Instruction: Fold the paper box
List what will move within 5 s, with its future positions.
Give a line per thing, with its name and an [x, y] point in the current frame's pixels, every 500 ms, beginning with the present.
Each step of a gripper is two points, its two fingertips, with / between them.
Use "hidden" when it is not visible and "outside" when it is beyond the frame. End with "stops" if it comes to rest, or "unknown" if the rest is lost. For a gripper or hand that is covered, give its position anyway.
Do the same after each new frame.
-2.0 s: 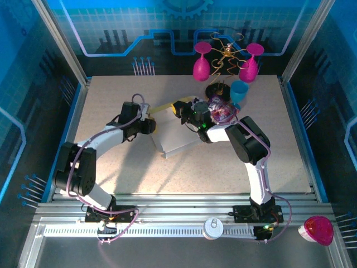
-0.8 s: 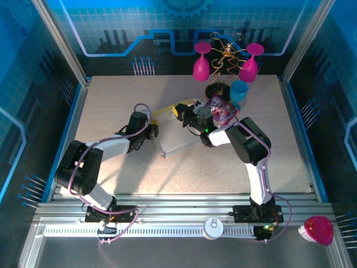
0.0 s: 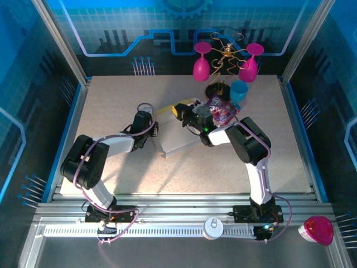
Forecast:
yellow and white paper box: [176, 128] [176, 127] [176, 127] [175, 127] [175, 127] [177, 131] [179, 134] [181, 135] stops
robot's left gripper: [150, 125]/[155, 125] [150, 122]/[154, 122] [151, 121]/[152, 121] [151, 121]/[151, 121] [147, 119]/[148, 119] [148, 123]/[149, 123] [150, 128]/[151, 128] [153, 129]/[154, 129] stops
robot's right gripper: [173, 107]/[173, 107] [174, 106]/[174, 106] [174, 105]/[174, 106] [177, 105]/[177, 112] [199, 87]/[200, 92] [213, 84]/[217, 89] [202, 89]/[208, 94] [195, 91]/[201, 95] [194, 93]/[200, 97] [193, 97]/[197, 100] [195, 99]/[195, 99]

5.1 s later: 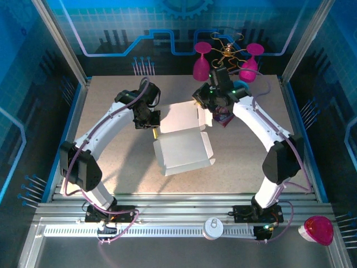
yellow and white paper box: [182, 137] [184, 132] [184, 130] [184, 130] [183, 131] [179, 133] [182, 129] [190, 125] [194, 125] stops
robot's left gripper: [154, 126]/[154, 126] [154, 123]/[155, 123] [155, 121]/[155, 121] [155, 121]/[155, 121] [155, 120]/[155, 120] [152, 121]/[152, 121] [155, 120]/[155, 120] [160, 115]/[161, 115] [166, 115]/[166, 115] stops
robot's right gripper: [194, 98]/[197, 101] [208, 107]/[213, 111] [205, 119]/[209, 122] [204, 119]/[204, 119] [201, 120]/[201, 120] [194, 124]/[194, 124] [174, 118]/[185, 110] [223, 75]/[229, 78] [228, 89]/[228, 91] [225, 98]/[225, 100] [218, 99]/[221, 100]

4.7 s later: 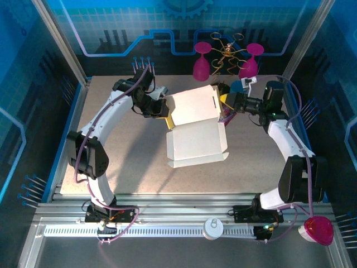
robot's right gripper: [220, 98]/[222, 100] [215, 98]/[220, 98] [212, 100]/[218, 99] [210, 100]/[218, 98] [209, 100]/[217, 98] [207, 100]/[212, 98] [207, 100]/[210, 99] [209, 100]/[209, 100] [210, 99]/[210, 99] stops

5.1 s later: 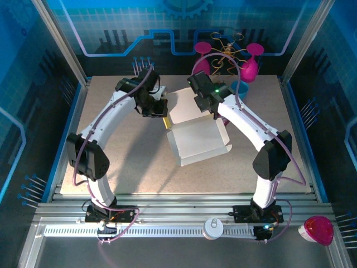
yellow and white paper box: [195, 125] [189, 126] [183, 127] [178, 129] [177, 136] [174, 136] stops
robot's left gripper: [165, 116]/[165, 116] [160, 116]/[160, 116] [156, 115]/[157, 115] [153, 115]/[154, 115] [153, 120]/[154, 120] [149, 123]/[157, 123] [135, 114]/[148, 106] [142, 115]/[149, 105] [144, 119]/[149, 112] [145, 119]/[148, 114] [145, 119]/[148, 115]
robot's right gripper: [210, 99]/[211, 99] [207, 101]/[207, 101] [204, 105]/[204, 105] [201, 108]/[201, 108] [198, 114]/[198, 114] [195, 117]/[195, 117] [192, 114]/[192, 114] [189, 114]/[189, 114] [189, 113]/[189, 113] [188, 114]/[188, 114] [187, 116]/[191, 114]

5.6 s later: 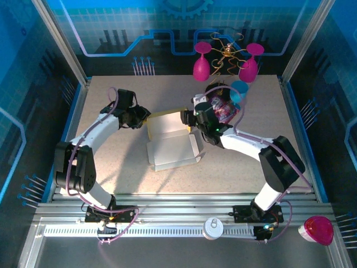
yellow and white paper box: [171, 139] [172, 141] [171, 143] [171, 144] [171, 149] [172, 157] [172, 156] [172, 155] [173, 146] [174, 135] [174, 135]
robot's left gripper: [145, 120]/[149, 116] [147, 122]/[150, 118] [146, 122]/[149, 119] [146, 122]/[149, 119] [146, 126]/[149, 122] [146, 129]/[150, 124] [143, 142]/[151, 138] [146, 143]/[151, 142] [144, 133]/[144, 132] [146, 128]/[147, 128] [148, 126]/[148, 126]
robot's right gripper: [184, 111]/[197, 109] [191, 102]/[199, 109] [189, 113]/[195, 120] [188, 113]/[193, 120] [189, 119]/[192, 122] [192, 125]/[194, 128] [192, 123]/[194, 125] [191, 122]/[193, 124] [192, 111]/[196, 115] [188, 99]/[193, 106] [187, 106]/[191, 111]

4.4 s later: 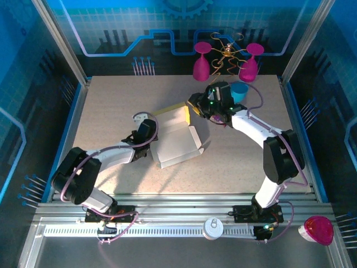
robot's left gripper: [146, 128]/[147, 128] [148, 125]/[148, 125] [149, 126]/[149, 126] [149, 130]/[149, 130] [149, 132]/[149, 132] [150, 133]/[150, 133] [149, 134]/[150, 134] [149, 134]/[149, 134] [150, 134]/[150, 133] [151, 133]/[151, 133] [149, 137]/[157, 134]
robot's right gripper: [189, 101]/[193, 107] [186, 104]/[191, 110] [188, 108]/[191, 112] [188, 113]/[191, 116] [188, 115]/[191, 118] [189, 117]/[192, 119] [191, 114]/[198, 119] [208, 126]/[214, 133] [196, 154]/[201, 160] [194, 152]/[196, 156] [194, 146]/[194, 146]

